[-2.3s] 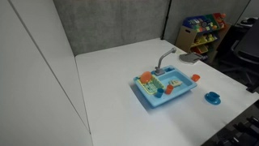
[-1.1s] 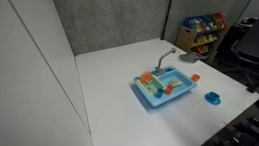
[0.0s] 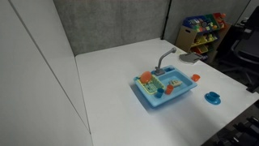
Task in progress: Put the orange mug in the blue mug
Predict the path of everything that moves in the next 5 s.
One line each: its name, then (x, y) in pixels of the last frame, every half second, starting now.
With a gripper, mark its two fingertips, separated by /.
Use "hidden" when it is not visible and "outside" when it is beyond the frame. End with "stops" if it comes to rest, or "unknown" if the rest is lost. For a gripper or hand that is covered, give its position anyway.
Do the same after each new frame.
gripper: outside/(245, 39) (248, 46)/(232, 50) (238, 54)/(222, 56) (236, 55)/(219, 57) (233, 58)/(216, 58) (225, 59)/(209, 57) (217, 59)/(203, 56) (211, 63)/(198, 61) (208, 67)/(195, 65) (208, 67)/(195, 65) (207, 71)/(195, 68)

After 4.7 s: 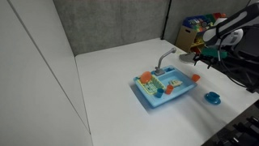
orange mug: (196, 78) (196, 78) (196, 78) (196, 78) (196, 78) (195, 77) (194, 75) (198, 70) (202, 69) (205, 70) (204, 71)
gripper: (208, 68)/(195, 65) (206, 73)/(194, 70) (203, 74)/(192, 71) (198, 74)/(187, 71) (196, 75)/(185, 72) (192, 75)/(186, 74) (192, 72)/(191, 72) (195, 68)/(195, 68) (199, 67)/(198, 67) (202, 69)/(201, 69) (201, 70)/(200, 70)

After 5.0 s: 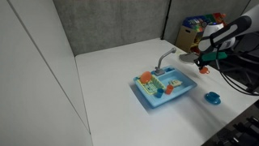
orange mug: (204, 71) (205, 73) (212, 77) (217, 79) (219, 83) (219, 86) (219, 88) (218, 88) (218, 90) (217, 91) (217, 92)
gripper: (201, 70)/(200, 70) (202, 73)/(201, 73) (210, 77)/(209, 77) (215, 79)/(214, 79) (217, 84)/(216, 84) (218, 87)/(217, 87) (217, 89)/(217, 89) (217, 89)/(216, 90) (215, 89)/(214, 90) (214, 91)/(214, 91) (215, 93)/(214, 93)

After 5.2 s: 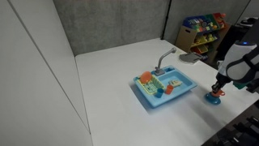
gripper: (215, 93)/(215, 93) (215, 94)/(214, 94) (215, 93)/(213, 95) (220, 89)/(212, 94) (228, 85)/(217, 88) (235, 77)/(221, 80) (241, 68)/(227, 69) (251, 59)/(235, 61) outside/(252, 49) outside outside

